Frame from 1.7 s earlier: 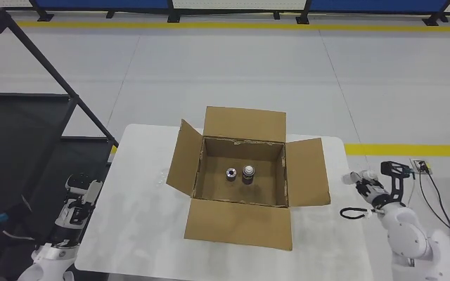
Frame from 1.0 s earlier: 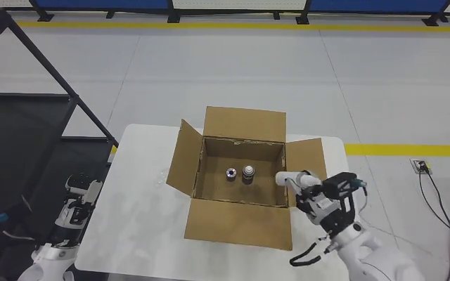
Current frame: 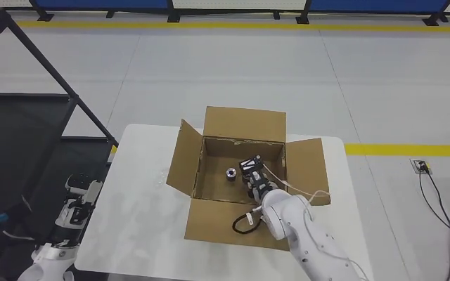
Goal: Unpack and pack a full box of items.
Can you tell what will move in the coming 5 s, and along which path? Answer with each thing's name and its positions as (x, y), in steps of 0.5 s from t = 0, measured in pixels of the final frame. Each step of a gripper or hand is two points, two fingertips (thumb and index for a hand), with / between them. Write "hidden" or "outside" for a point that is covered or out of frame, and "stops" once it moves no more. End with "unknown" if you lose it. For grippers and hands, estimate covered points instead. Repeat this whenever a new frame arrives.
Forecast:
white bottle: (252, 186) (256, 186) (260, 185) (264, 185) (265, 185) (265, 185) (264, 185) (264, 185) (264, 185) (264, 185) hidden
robot's left gripper: (81, 175)/(98, 183) (81, 175)/(98, 183) (81, 175)/(98, 183) (81, 175)/(98, 183) (81, 175)/(98, 183) (139, 169)/(158, 180) (174, 166)/(195, 179) (199, 167)/(224, 182) (211, 170)/(237, 185) (214, 172)/(240, 188) (223, 176)/(250, 189)
robot's right gripper: (249, 183)/(258, 180) (252, 182)/(260, 179) (249, 184)/(267, 178) (247, 181)/(282, 172) (247, 184)/(284, 172) (276, 176)/(302, 170) (335, 170)/(337, 168) (314, 166)/(314, 164) (299, 172)/(294, 168) (291, 170)/(288, 169) (264, 171)/(270, 166)

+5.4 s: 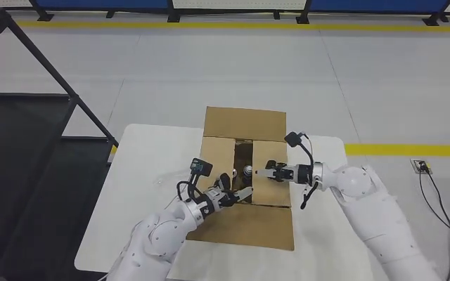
cardboard box: (243, 178) (243, 178) (243, 178) (243, 178) (243, 178) (243, 170) (243, 163) (244, 172) (243, 175) stops
robot's left gripper: (225, 177)/(252, 190) (225, 175)/(251, 187) (190, 174)/(211, 189) (179, 218)/(196, 236) (203, 236)/(213, 269) (207, 217)/(214, 246) (209, 198)/(222, 219) (210, 183)/(230, 197) (210, 176)/(233, 186) (212, 172)/(237, 181) (205, 166)/(229, 173)
robot's right gripper: (256, 173)/(267, 167) (255, 173)/(267, 168) (267, 146)/(273, 147) (287, 114)/(293, 127) (282, 113)/(296, 128) (273, 115)/(285, 130) (281, 108)/(287, 122) (282, 111)/(287, 118) (269, 127)/(280, 141) (254, 138)/(265, 159) (252, 142)/(261, 164)

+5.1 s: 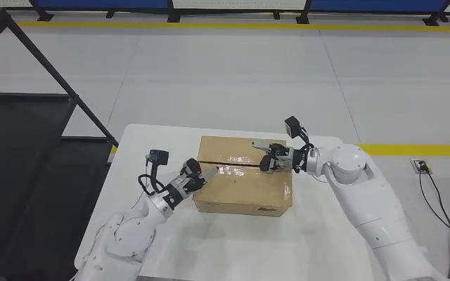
clear tape strip: (175, 174) (175, 174) (175, 174) (175, 174) (176, 173) (178, 169) (175, 163) (172, 159) (169, 156) (169, 154) (173, 150)
robot's left gripper: (195, 163)/(218, 168) (162, 164)/(178, 163) (162, 174)/(174, 165) (174, 192)/(181, 176) (181, 181)/(177, 156) (178, 169)/(168, 144) (170, 160)/(157, 136) (160, 153)/(145, 131) (149, 144)/(134, 127) (146, 143)/(132, 128) (154, 137)/(146, 124)
robot's right gripper: (253, 142)/(261, 163) (254, 142)/(262, 163) (254, 146)/(262, 166) (256, 145)/(263, 165) (256, 145)/(263, 165) (256, 145)/(263, 165) (256, 145)/(263, 165) (256, 145)/(263, 165) (256, 145)/(263, 165) (256, 146)/(264, 167) (262, 146)/(267, 166)

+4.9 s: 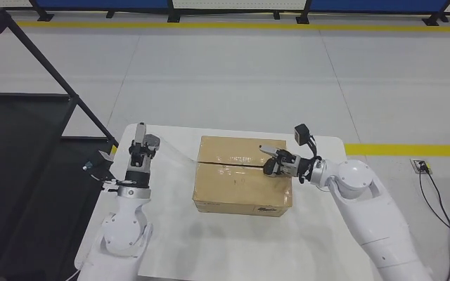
clear tape strip: (170, 151) (182, 147) (202, 146) (212, 146) (215, 151) (218, 156) (221, 161) (223, 163) stops
robot's left gripper: (150, 138)/(141, 125) (178, 135)/(183, 127) (205, 136)/(222, 127) (222, 139)/(245, 133) (228, 142)/(253, 137) (230, 141)/(257, 137) (237, 143)/(266, 140) (247, 148)/(278, 148) (254, 154)/(287, 156) (258, 153)/(291, 156) (197, 132)/(211, 122)
robot's right gripper: (260, 145)/(265, 166) (271, 149)/(273, 168) (282, 155)/(281, 174) (289, 157)/(286, 175) (297, 147)/(288, 166) (285, 138)/(280, 163) (281, 141)/(279, 168) (285, 142)/(281, 168) (285, 141)/(282, 167) (286, 141)/(282, 167) (280, 139)/(281, 164)

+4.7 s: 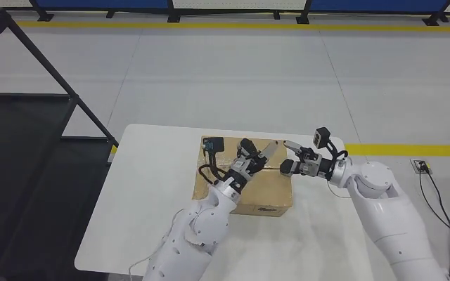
robot's left gripper: (247, 143)/(277, 144) (188, 133)/(196, 122) (172, 141)/(176, 127) (159, 148)/(159, 135) (157, 153)/(155, 141) (154, 156)/(149, 145) (154, 156)/(150, 144) (153, 156)/(149, 143) (158, 155)/(155, 143) (186, 149)/(189, 136) (203, 154)/(212, 141)
robot's right gripper: (285, 140)/(282, 166) (275, 139)/(279, 163) (254, 140)/(274, 154) (245, 142)/(277, 148) (241, 156)/(279, 142) (240, 153)/(270, 137) (237, 157)/(265, 140) (248, 149)/(250, 148) (250, 142)/(250, 142) (258, 148)/(258, 148) (258, 148)/(258, 148)

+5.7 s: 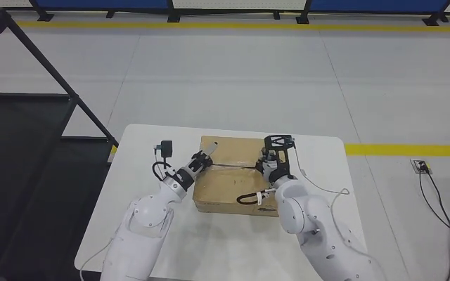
robot's left gripper: (206, 157)/(215, 143) (207, 158)/(217, 144) (208, 159)/(218, 146) (208, 160)/(217, 146) (209, 160)/(218, 146) (209, 160)/(218, 146) (207, 160)/(215, 147) (181, 157)/(181, 143) (161, 163)/(156, 150) (159, 164)/(153, 150) (164, 162)/(159, 148)
robot's right gripper: (257, 151)/(259, 151) (246, 155)/(275, 154) (265, 144)/(298, 151) (238, 138)/(268, 144) (233, 147)/(260, 154) (238, 156)/(255, 160) (249, 162)/(257, 165) (245, 161)/(251, 164) (229, 163)/(236, 165) (214, 164)/(221, 166) (227, 165)/(228, 165)

